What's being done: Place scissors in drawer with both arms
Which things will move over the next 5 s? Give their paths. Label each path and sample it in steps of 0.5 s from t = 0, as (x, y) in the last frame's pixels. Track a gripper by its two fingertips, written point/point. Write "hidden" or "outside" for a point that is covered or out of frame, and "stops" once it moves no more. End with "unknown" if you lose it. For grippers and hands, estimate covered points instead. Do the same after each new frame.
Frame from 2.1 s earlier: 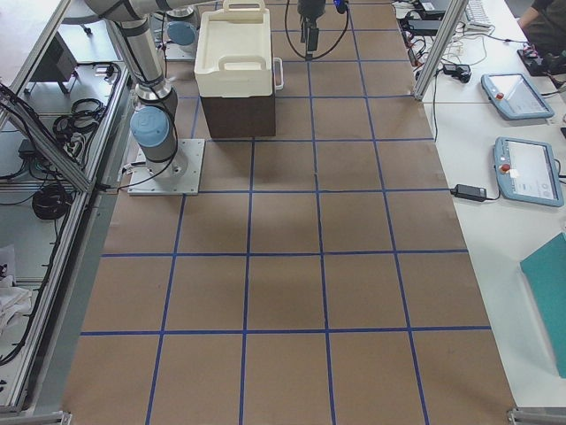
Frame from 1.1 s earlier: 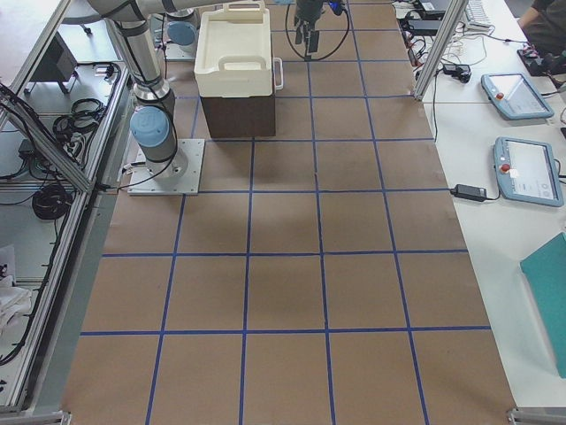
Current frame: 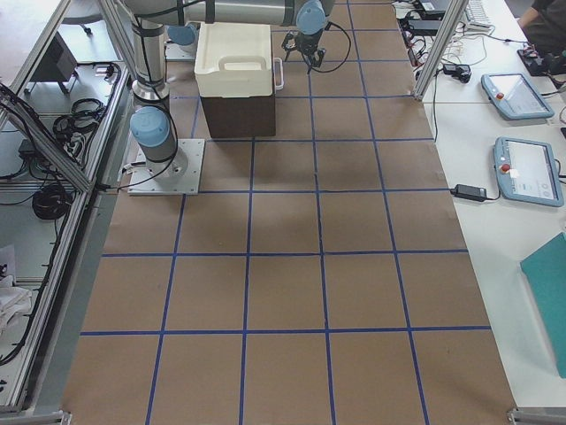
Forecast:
robot's right gripper: (286, 62)/(307, 73) (288, 69)/(309, 77) (289, 70)/(310, 75) (285, 70)/(306, 74) (281, 70)/(301, 75) (284, 76)/(304, 81) (283, 72)/(303, 78) (280, 72)/(300, 79) stops

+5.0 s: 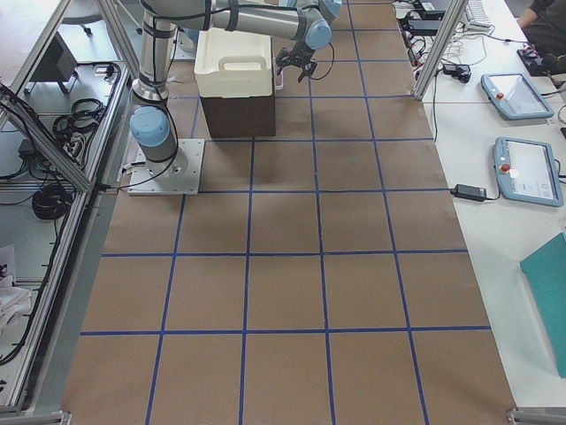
wooden drawer with white handle: (251, 79) (251, 79) (253, 79) (255, 79) (258, 79) (261, 79) (264, 79) (268, 79) (272, 79) (276, 79) (280, 79)
robot's left gripper: outside (324, 5)/(308, 3) (322, 12)/(306, 9) (321, 16)/(305, 13) (321, 15)/(305, 13) (322, 16)/(306, 15) (320, 17)/(308, 16) (319, 18)/(311, 17) (318, 15)/(313, 15) (319, 5)/(313, 4) outside
robot's right gripper: (278, 75)/(297, 81) (277, 76)/(296, 83) (279, 77)/(299, 83) (282, 77)/(302, 83) (286, 77)/(306, 81) (290, 76)/(311, 79) (294, 77)/(314, 80) (298, 75)/(319, 77) (302, 76)/(322, 78) (306, 76)/(326, 77) (310, 75)/(330, 76)

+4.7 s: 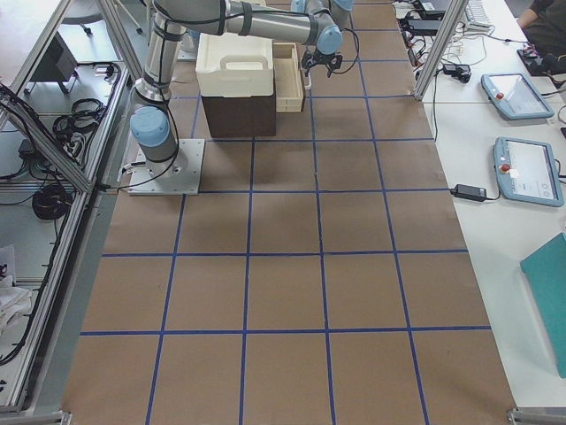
wooden drawer with white handle: (278, 79) (281, 79) (286, 79) (289, 79) (292, 79) (294, 79) stops
robot's left gripper: outside outside outside outside outside outside outside (310, 1)/(302, 1) (307, 7)/(300, 7) (306, 16)/(299, 16) (308, 26)/(300, 26)
robot's right gripper: (308, 76)/(328, 76) (311, 76)/(331, 76) (316, 77)/(336, 77) (319, 76)/(340, 75) (322, 77)/(342, 76) (324, 77)/(345, 75) (326, 76)/(347, 74) (328, 77)/(348, 75) (328, 80)/(349, 78) (332, 81)/(353, 80) (325, 70)/(350, 71)

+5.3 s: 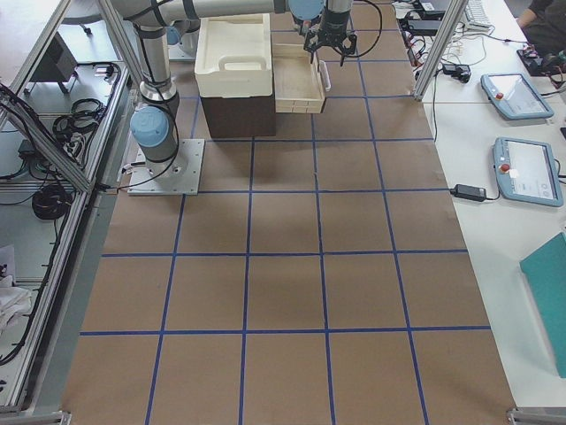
orange-handled scissors: hidden (302, 55) (298, 62) (294, 69) (291, 71) (288, 73) (287, 75) stops
robot's left gripper: (309, 34)/(301, 34) (307, 51)/(299, 51) (300, 63)/(292, 62) (297, 67)/(289, 66) (294, 69)/(286, 68) (290, 72)/(283, 71) (293, 72)/(281, 70) (298, 67)/(281, 65) (310, 46)/(291, 46) (321, 10)/(304, 15) outside
robot's right gripper: (314, 63)/(341, 66) (301, 65)/(330, 71) (301, 58)/(325, 70) (308, 55)/(322, 73) (312, 55)/(319, 73) (312, 54)/(317, 72) stops

